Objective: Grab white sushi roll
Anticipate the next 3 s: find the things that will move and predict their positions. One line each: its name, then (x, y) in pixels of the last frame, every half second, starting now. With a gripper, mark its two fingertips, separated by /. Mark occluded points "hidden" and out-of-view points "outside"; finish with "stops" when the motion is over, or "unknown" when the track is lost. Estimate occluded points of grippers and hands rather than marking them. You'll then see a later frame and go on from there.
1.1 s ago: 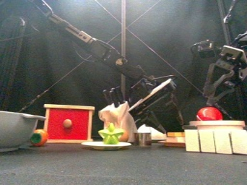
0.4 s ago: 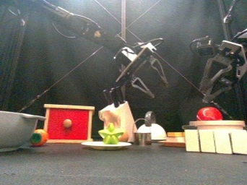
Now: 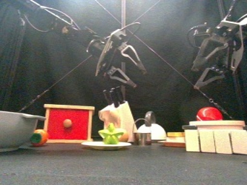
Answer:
left gripper: (136, 87)/(146, 73) (109, 71)/(111, 54) (85, 55)/(81, 37) (81, 57)/(77, 39) (78, 58)/(74, 40) stops
right gripper: (195, 88)/(193, 70) (192, 83)/(191, 58) (183, 79)/(173, 59) (194, 101)/(191, 95) (203, 121)/(206, 126) (205, 132)/(208, 137) (207, 142)/(210, 148)

